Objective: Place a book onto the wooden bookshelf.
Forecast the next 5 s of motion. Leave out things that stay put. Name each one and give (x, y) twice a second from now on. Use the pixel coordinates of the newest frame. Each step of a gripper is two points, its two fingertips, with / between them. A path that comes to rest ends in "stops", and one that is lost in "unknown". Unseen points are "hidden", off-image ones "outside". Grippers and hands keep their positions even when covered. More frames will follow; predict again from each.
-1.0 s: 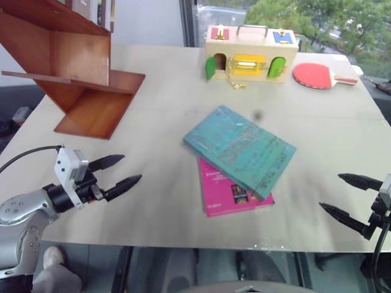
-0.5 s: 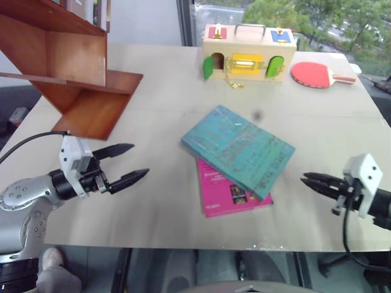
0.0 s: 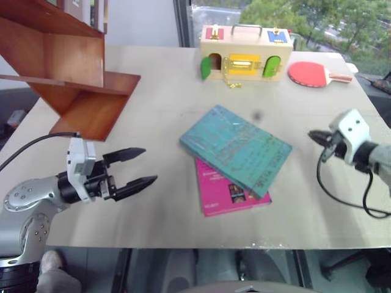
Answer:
teal book: (238, 149) (230, 155) (221, 164) (218, 166) (214, 166) (210, 165) (195, 157) (181, 137) (199, 144) (217, 152) (216, 147)
pink book: (229, 167) (229, 167) (229, 167) (229, 167) (229, 167) (225, 168) (211, 160) (197, 143) (215, 149) (233, 156) (237, 158)
left gripper: (146, 150)/(158, 176) (148, 153)/(160, 179) (148, 156)/(161, 181) (153, 161)/(164, 185) (176, 175)/(180, 177) (184, 171)/(188, 168) (180, 161)/(184, 156) (167, 145)/(172, 138) (180, 153)/(184, 143) (192, 161)/(196, 148) (194, 154)/(198, 148)
right gripper: (309, 132)/(308, 134) (280, 134)/(280, 136) (250, 145)/(251, 148) (260, 149)/(259, 153) (290, 151)/(278, 189) (286, 152)/(273, 191) (281, 150)/(267, 188) (266, 139)/(254, 176) (269, 141)/(256, 178) stops

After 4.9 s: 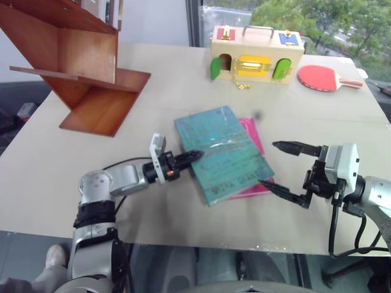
teal book: (222, 153) (191, 122) (162, 63) (112, 61) (68, 61) (64, 69) (64, 70) (62, 71) (59, 71) (60, 71) (63, 71)
left gripper: (199, 159)/(203, 153) (174, 134)/(179, 127) (151, 90)/(153, 81) (105, 77)/(104, 65) (65, 68)/(60, 54) (62, 75)/(57, 61) (40, 78)/(32, 55) (70, 74)/(71, 62) (100, 70)/(111, 69) (127, 109)/(147, 117) (126, 145)/(151, 156)
right gripper: (271, 143)/(258, 180) (269, 141)/(256, 178) (263, 137)/(251, 174) (257, 134)/(245, 170) (249, 127)/(236, 164) (246, 85)/(225, 125) (239, 91)/(222, 131) (244, 92)/(227, 131) (248, 92)/(233, 131) (270, 120)/(255, 150) (307, 143)/(289, 165)

